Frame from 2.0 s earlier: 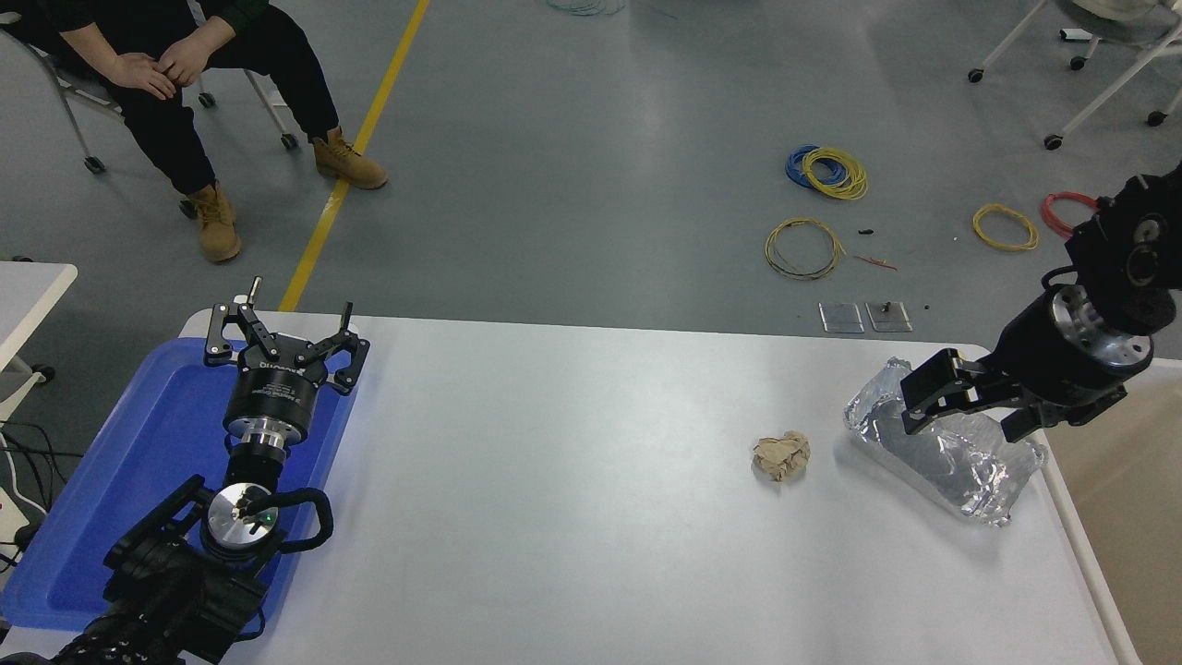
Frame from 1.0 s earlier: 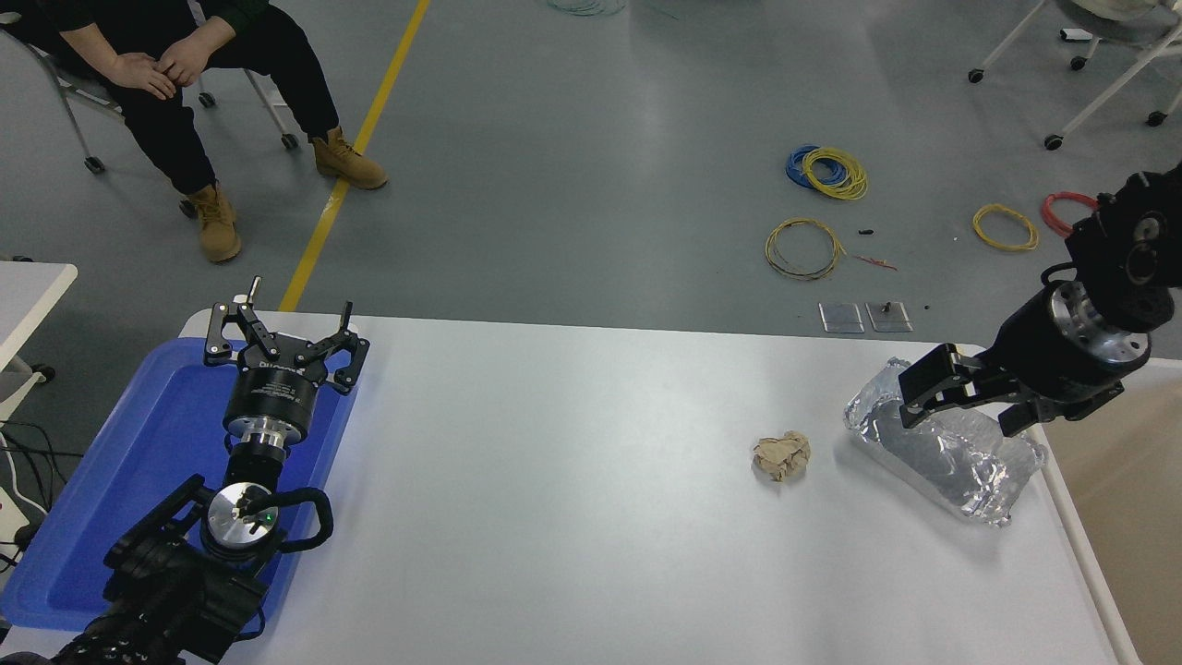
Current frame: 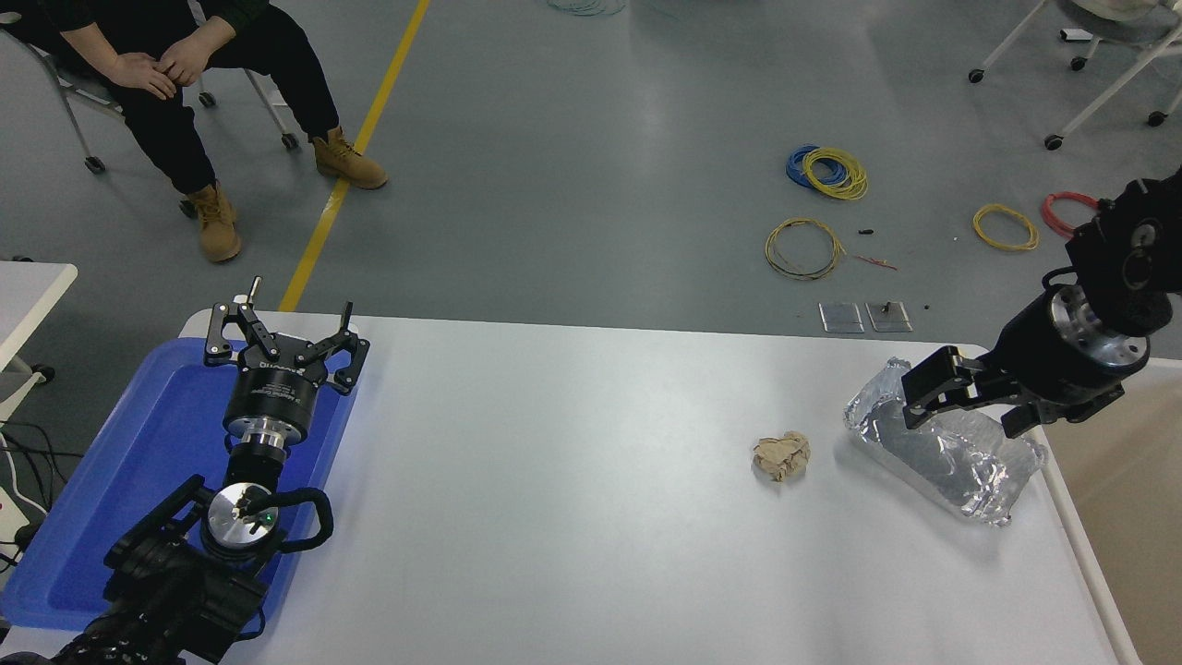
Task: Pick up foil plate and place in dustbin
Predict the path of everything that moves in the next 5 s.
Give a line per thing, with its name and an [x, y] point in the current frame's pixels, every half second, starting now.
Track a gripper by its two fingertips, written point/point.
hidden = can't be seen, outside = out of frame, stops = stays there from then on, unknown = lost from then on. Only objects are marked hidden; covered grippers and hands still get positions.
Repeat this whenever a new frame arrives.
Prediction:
robot's right gripper: [917, 417]/[1009, 426] [933, 408]/[1025, 419] [961, 385]/[1049, 409] [1026, 398]/[1109, 437] [1041, 430]/[1117, 475] [1021, 444]/[1089, 488] [998, 470]/[1053, 508] [993, 483]/[1037, 512] [993, 503]/[1008, 512] [998, 516]/[998, 516] [995, 514]/[995, 514]

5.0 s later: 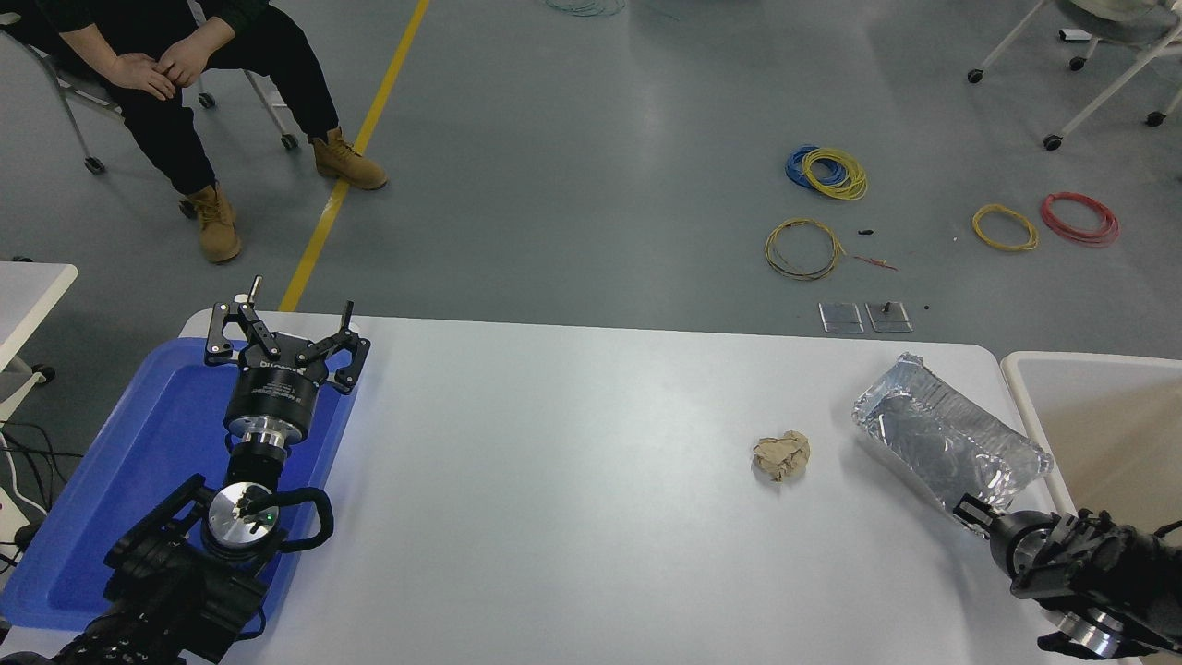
aluminium foil tray: [951, 441] [988, 401] [1031, 338] [1081, 249] [1121, 215] [1146, 234] [1180, 333] [1180, 413] [1180, 463] [1180, 478] [1141, 550]
robot's right gripper: [995, 514]/[995, 514] [1041, 474]/[1041, 474] [1092, 410]/[1092, 410] [1164, 315]/[1164, 315] outside outside outside outside outside outside outside

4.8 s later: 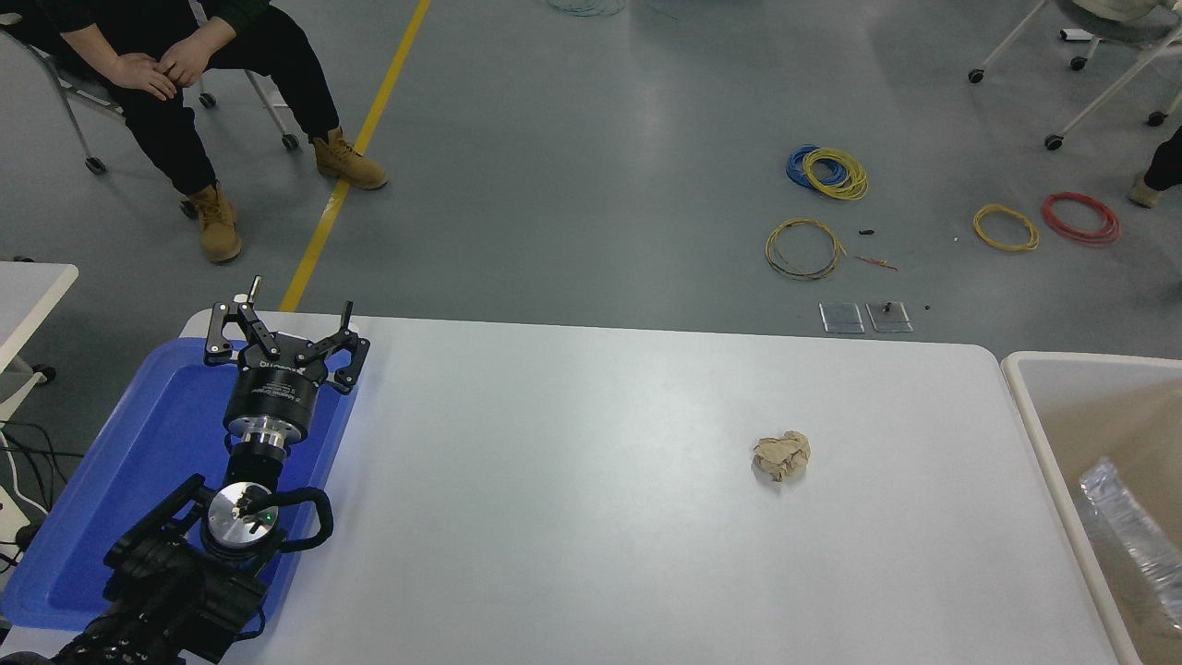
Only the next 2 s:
robot's right gripper: outside outside outside [1041, 223]/[1121, 260] [948, 284]/[1034, 305]

